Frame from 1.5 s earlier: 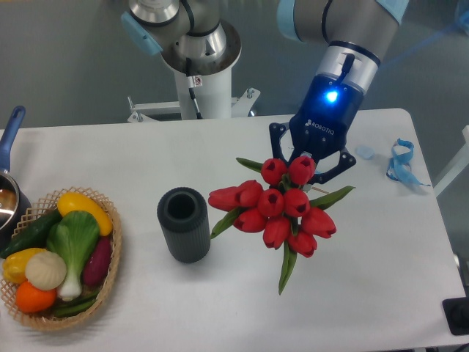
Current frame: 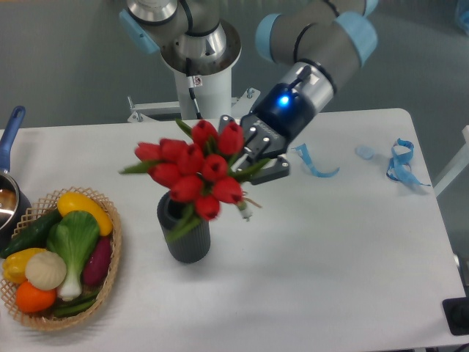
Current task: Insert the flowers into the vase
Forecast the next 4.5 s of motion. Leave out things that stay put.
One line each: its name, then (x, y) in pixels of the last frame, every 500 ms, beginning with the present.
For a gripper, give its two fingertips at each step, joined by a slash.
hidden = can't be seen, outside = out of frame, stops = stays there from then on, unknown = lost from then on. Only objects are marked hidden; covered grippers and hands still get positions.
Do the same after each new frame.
red tulip bouquet: (196, 174) (171, 156) (145, 138) (148, 161) (159, 192) (162, 202) (166, 203) (168, 204) (167, 204) (167, 200)
gripper: (226, 193)/(218, 187) (170, 163)/(164, 156) (151, 157)/(146, 150) (159, 178)/(154, 172) (174, 208)/(169, 201) (172, 212)/(167, 204) (180, 219)/(163, 198) (193, 220)/(163, 184) (212, 205)/(179, 176) (227, 195)/(193, 169)

